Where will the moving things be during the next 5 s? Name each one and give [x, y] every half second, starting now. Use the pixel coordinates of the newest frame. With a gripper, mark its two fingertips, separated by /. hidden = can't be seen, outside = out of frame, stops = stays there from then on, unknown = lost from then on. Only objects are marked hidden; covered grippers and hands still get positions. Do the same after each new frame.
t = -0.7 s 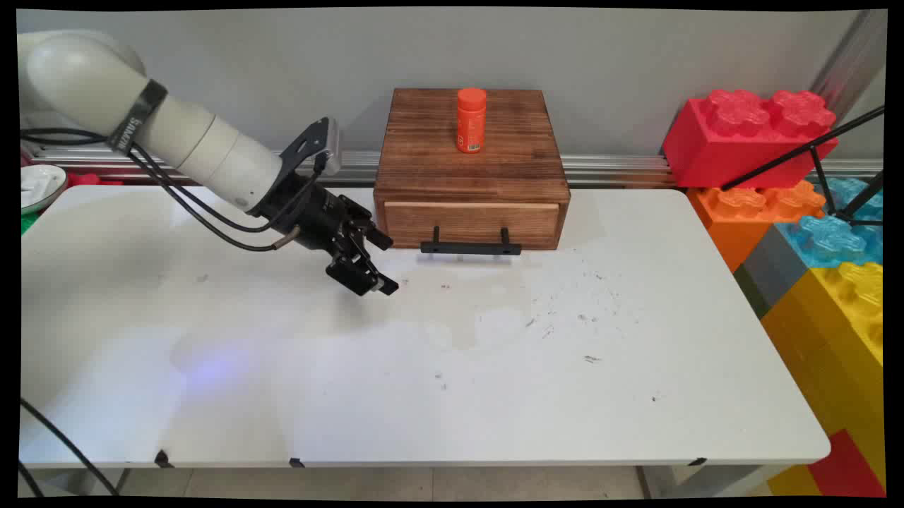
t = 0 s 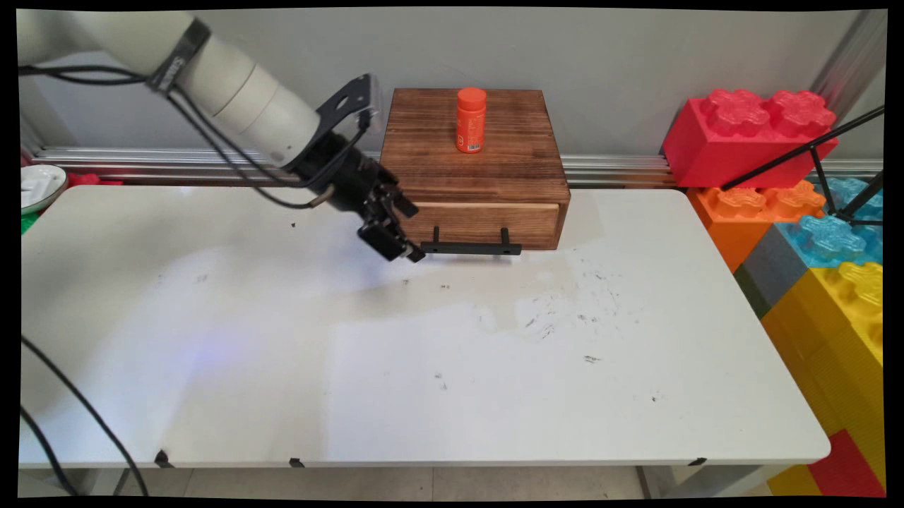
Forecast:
wooden drawer with black handle: [470, 226] [470, 226] [470, 226] [470, 226] [470, 226] [470, 226] [471, 232] [472, 238] [473, 245] [475, 255] [476, 263]
blue box: hidden hidden hidden hidden hidden hidden hidden hidden [482, 205] [481, 216] [480, 227]
green and orange snack packet: hidden hidden hidden hidden hidden hidden hidden hidden [476, 228] [476, 242] [476, 255]
black robot gripper: [414, 212]/[421, 255] [437, 215]/[440, 259] [460, 219]/[460, 262] [469, 226]/[469, 271] [470, 235]/[471, 282] [470, 245]/[473, 293] [470, 257]/[473, 306] [469, 270]/[472, 320] [469, 283]/[471, 334] [466, 302]/[467, 355] [464, 320]/[464, 374]

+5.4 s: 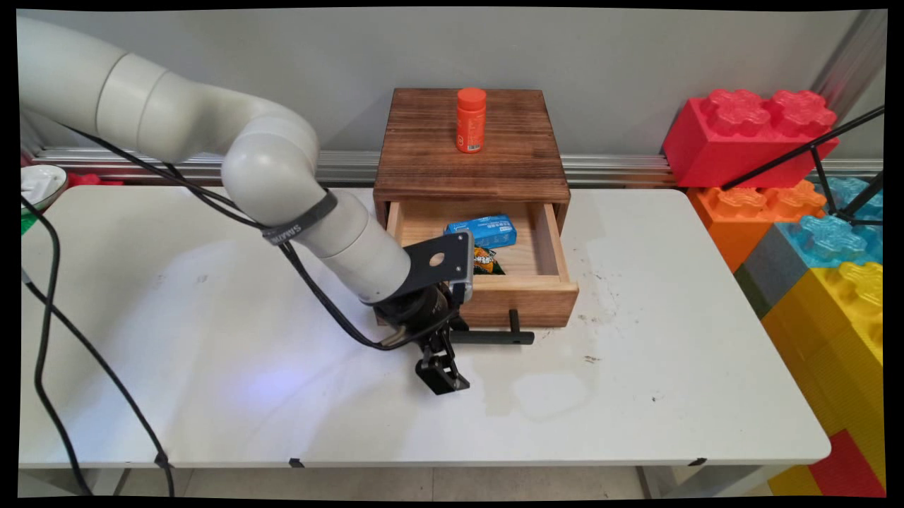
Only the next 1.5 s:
blue box: [480, 234] [480, 242] [481, 250] [482, 255]
green and orange snack packet: [477, 264] [477, 274] [478, 283] [479, 289]
black robot gripper: [465, 329]/[465, 385] [470, 341]/[470, 401] [473, 352]/[470, 415] [475, 360]/[470, 425]

